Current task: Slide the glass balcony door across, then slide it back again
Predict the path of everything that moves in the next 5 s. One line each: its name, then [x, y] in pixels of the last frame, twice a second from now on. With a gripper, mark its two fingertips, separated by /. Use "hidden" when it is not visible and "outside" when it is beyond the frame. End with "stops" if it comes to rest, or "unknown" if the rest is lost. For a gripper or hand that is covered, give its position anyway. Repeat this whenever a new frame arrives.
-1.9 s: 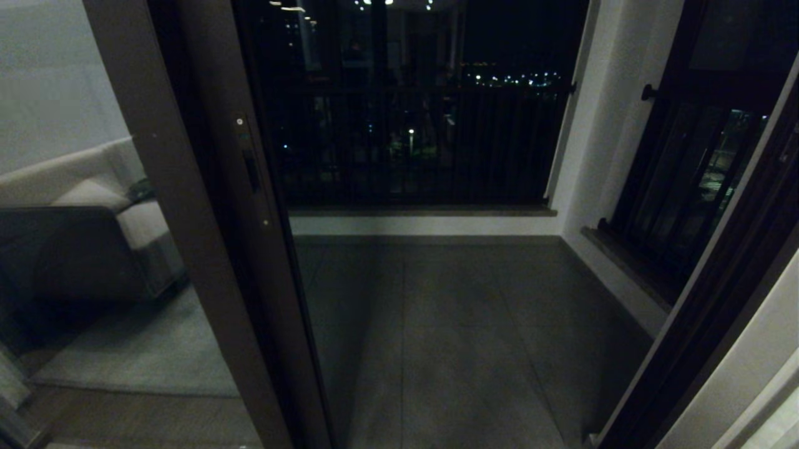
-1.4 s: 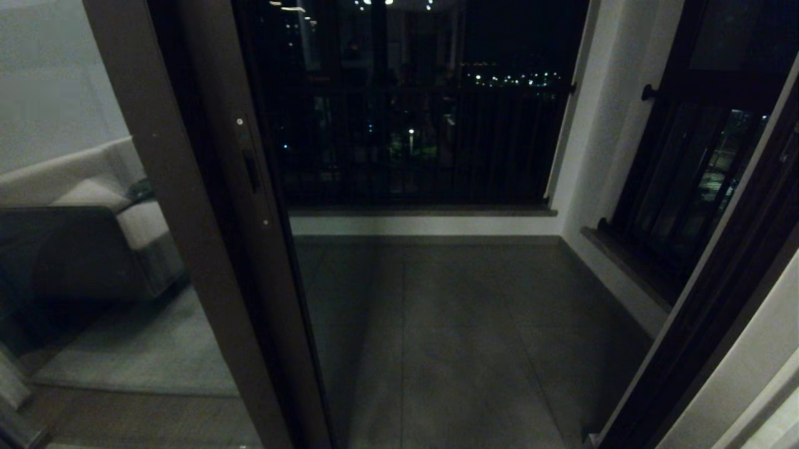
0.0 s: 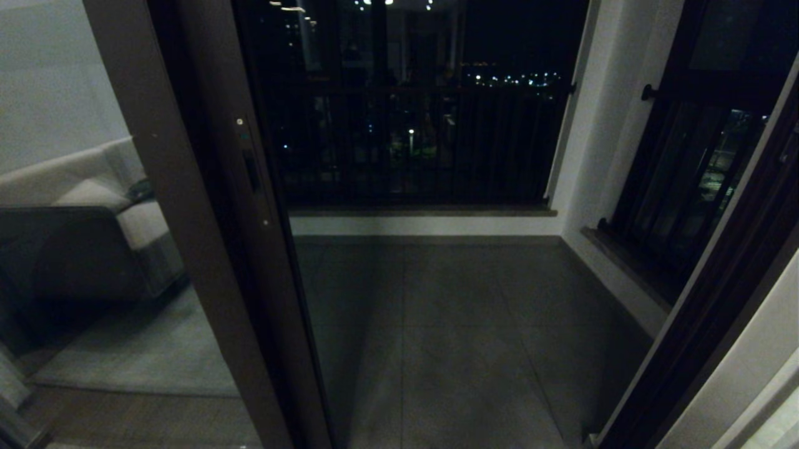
robot's left gripper: outside [22, 143]/[23, 143] [170, 163]/[172, 163] [225, 159]/[256, 155] [246, 169]/[291, 166] [254, 156]/[303, 154] [259, 161]/[310, 160] [257, 161]/[308, 162] [250, 157]/[303, 158] [250, 158]/[303, 159] [258, 160]/[310, 161]

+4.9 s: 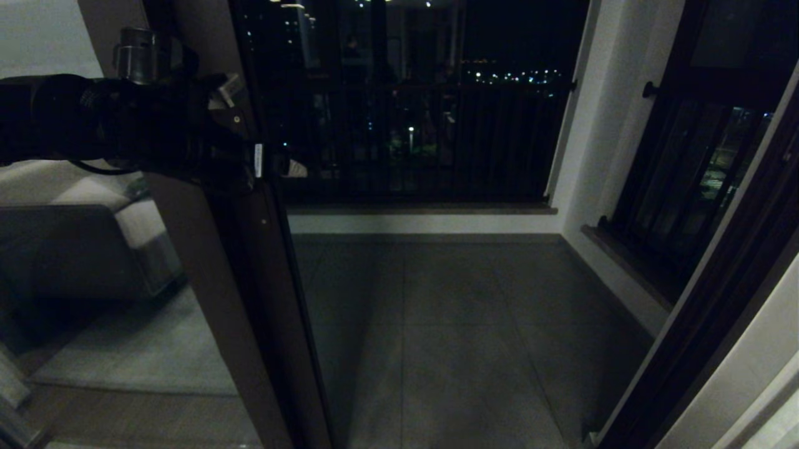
sliding glass door: [175, 218] [176, 218] [177, 218] [184, 218] [191, 218] [199, 218] [207, 218] [215, 218] [227, 218] stops
robot's left gripper: [255, 160]/[308, 161] [266, 160]/[318, 161] [279, 160]/[330, 162] [286, 158]/[338, 161] [296, 158]/[348, 161] [307, 158]/[360, 163] [320, 155]/[374, 160] [332, 157]/[388, 163] [353, 156]/[410, 165] [357, 157]/[413, 165] [320, 149]/[368, 152]

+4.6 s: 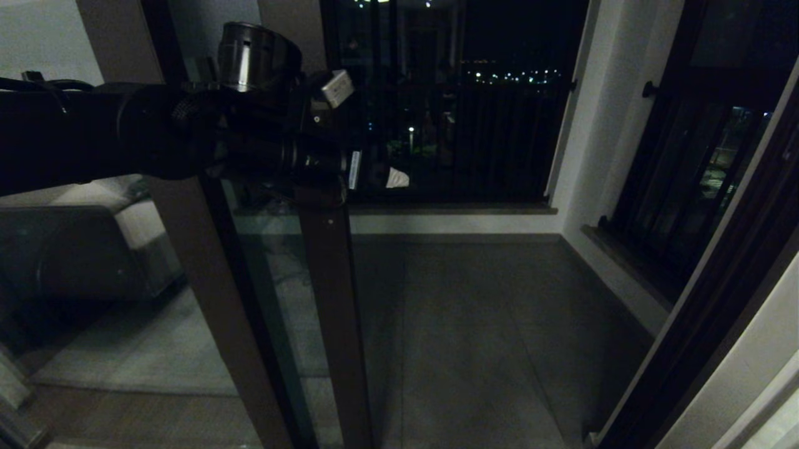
sliding glass door: [228, 218] [228, 218] [228, 218] [233, 218] [237, 218] [251, 218] [267, 218] [281, 218] [291, 218] [302, 218] [311, 218]
robot's left gripper: [354, 158]/[409, 165] [315, 149]/[362, 153] [318, 155]/[364, 159] [331, 152]/[378, 158] [339, 154]/[386, 160] [356, 154]/[403, 162] [372, 155]/[420, 164] [389, 157]/[439, 167] [403, 160]/[454, 172] [414, 162]/[465, 175] [424, 165]/[477, 179]

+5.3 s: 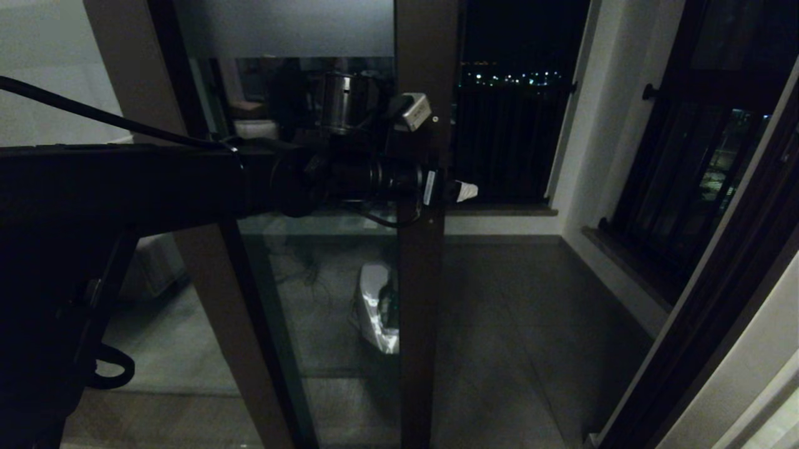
robot's left gripper: [427, 164]/[480, 178] [418, 167]/[474, 177] [362, 159]/[424, 164] [205, 232]/[227, 237] outside outside outside stops
robot's right gripper: outside outside outside outside outside outside outside outside outside outside [540, 168]/[542, 169]

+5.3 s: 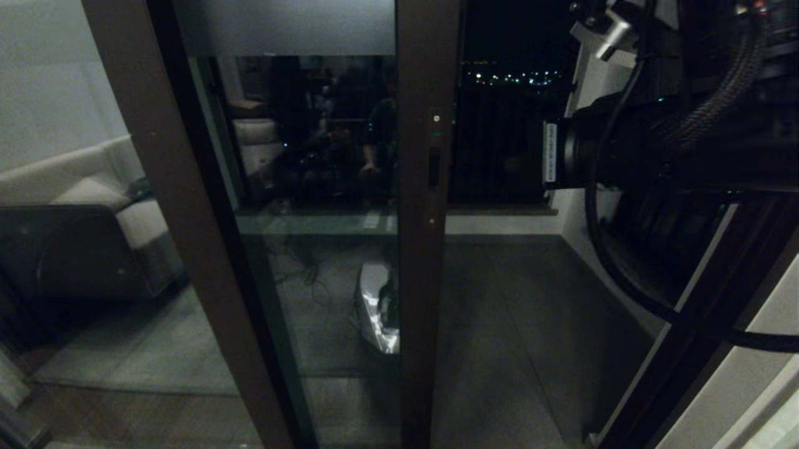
robot's right gripper: [484, 150]/[486, 150] [468, 118]/[471, 117] [456, 156]/[458, 156] [457, 156]/[459, 155] [447, 158]/[449, 158] [442, 157]/[444, 156] [439, 161]/[441, 160] [439, 162]/[441, 162] [450, 161]/[452, 161] [459, 159]/[461, 159] [465, 158]/[467, 158]

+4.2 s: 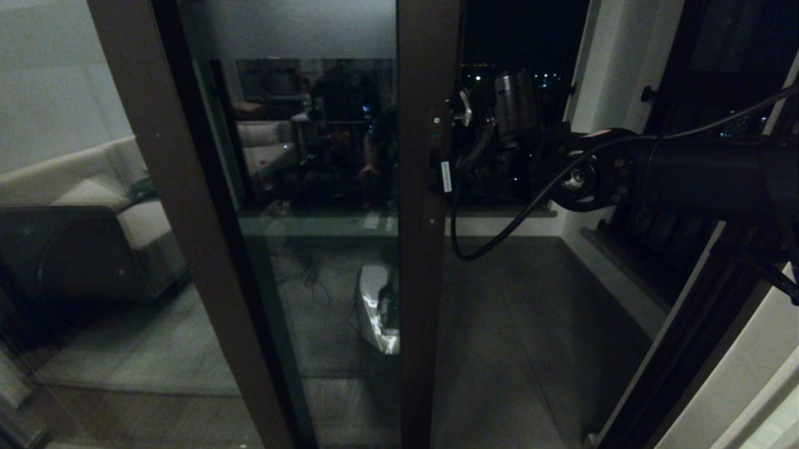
robot's right gripper: [454, 160]/[456, 160] [462, 159]/[464, 159] [465, 158]/[467, 158] [465, 158]/[467, 158] [465, 158]/[467, 158] [465, 158]/[467, 158] [465, 159]/[467, 158] [464, 150]/[466, 150] [464, 150]/[466, 150] [466, 160]/[468, 160] [478, 158]/[480, 158]

